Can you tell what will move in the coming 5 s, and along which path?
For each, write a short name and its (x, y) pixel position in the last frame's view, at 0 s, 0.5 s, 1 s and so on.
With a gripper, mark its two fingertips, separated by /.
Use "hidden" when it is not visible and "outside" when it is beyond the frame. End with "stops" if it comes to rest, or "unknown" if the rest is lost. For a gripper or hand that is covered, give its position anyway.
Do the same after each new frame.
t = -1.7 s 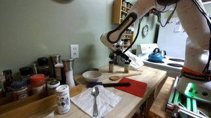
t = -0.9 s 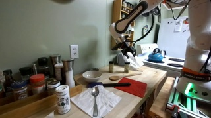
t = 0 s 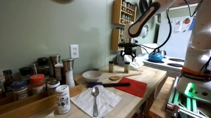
glass spice jar with black lid: (127, 68) (127, 68) (127, 68) (127, 68) (127, 68) (127, 65) (126, 61) (125, 56) (120, 49) (116, 52) (113, 54)
gripper: (132, 62)/(124, 61) (132, 63)/(122, 62) (134, 64)/(125, 63) (133, 64)/(124, 63) (132, 65)/(123, 64) (130, 65)/(124, 64) (130, 56)/(124, 56) (129, 54)/(123, 54) (123, 47)/(117, 47) (117, 49)/(111, 49) (116, 52)/(110, 52)

